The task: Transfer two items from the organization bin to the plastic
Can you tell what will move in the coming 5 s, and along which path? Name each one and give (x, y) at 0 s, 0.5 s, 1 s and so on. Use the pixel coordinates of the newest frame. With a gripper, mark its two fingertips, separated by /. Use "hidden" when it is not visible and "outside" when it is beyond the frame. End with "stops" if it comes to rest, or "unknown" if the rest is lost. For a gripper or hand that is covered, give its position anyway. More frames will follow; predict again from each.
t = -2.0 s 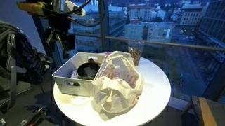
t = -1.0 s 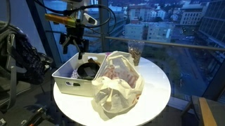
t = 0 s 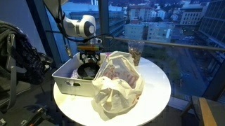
dark gray block: (90, 72) (90, 72) (90, 72) (90, 73) (92, 70) (92, 58) (93, 47) (100, 45) (107, 68) (110, 100) (110, 102)
gripper: (96, 65)/(85, 65) (97, 69)/(86, 69) (95, 70)/(84, 70) (97, 73)/(86, 73) (94, 75)/(89, 74) (87, 65)/(83, 64) (92, 51)/(88, 50) (105, 52)/(102, 51) (115, 69)/(112, 67) (119, 76)/(111, 71) (114, 53)/(105, 50)

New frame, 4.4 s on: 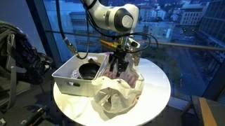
black bowl: (90, 71) (90, 71) (90, 71) (89, 71) (88, 71) (87, 71) (87, 71) (87, 71) (90, 72) (92, 71) (90, 66)
gripper: (117, 77)/(111, 72) (119, 58)/(109, 55) (94, 52)/(84, 49) (89, 64)/(78, 62) (90, 72)/(79, 70) (88, 69)/(77, 67) (88, 60)/(78, 59) (87, 70)/(77, 68) (88, 75)/(81, 74) (83, 72)/(82, 72) (78, 63)/(77, 62)

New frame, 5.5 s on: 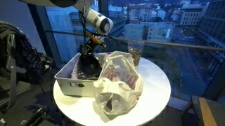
black bowl: (89, 64) (88, 72) (85, 72) (86, 73) (86, 73) (87, 73) (87, 70) (80, 62) (83, 46) (87, 40) (96, 47)
gripper: (81, 60)/(80, 59) (81, 68)/(78, 66) (84, 69)/(76, 62) (85, 69)/(76, 63) (88, 70)/(80, 67) (84, 69)/(82, 68) (79, 65)/(79, 65) (74, 54)/(74, 53) (76, 37)/(76, 37) (81, 30)/(80, 30) (92, 35)/(91, 35)

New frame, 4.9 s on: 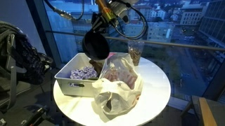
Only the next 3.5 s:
black bowl: (96, 45) (100, 57) (105, 68) (110, 79) (114, 88) (119, 98) (121, 101) (121, 101)
white plastic bag with red print: (118, 85) (118, 86) (117, 87) (118, 90) (118, 93) (119, 96) stops
gripper: (90, 34)/(90, 34) (96, 39)/(96, 39) (102, 49)/(102, 48) (103, 57)/(103, 56) (100, 60)/(97, 53) (99, 57)/(91, 46) (98, 47)/(90, 40) (95, 46)/(88, 41)

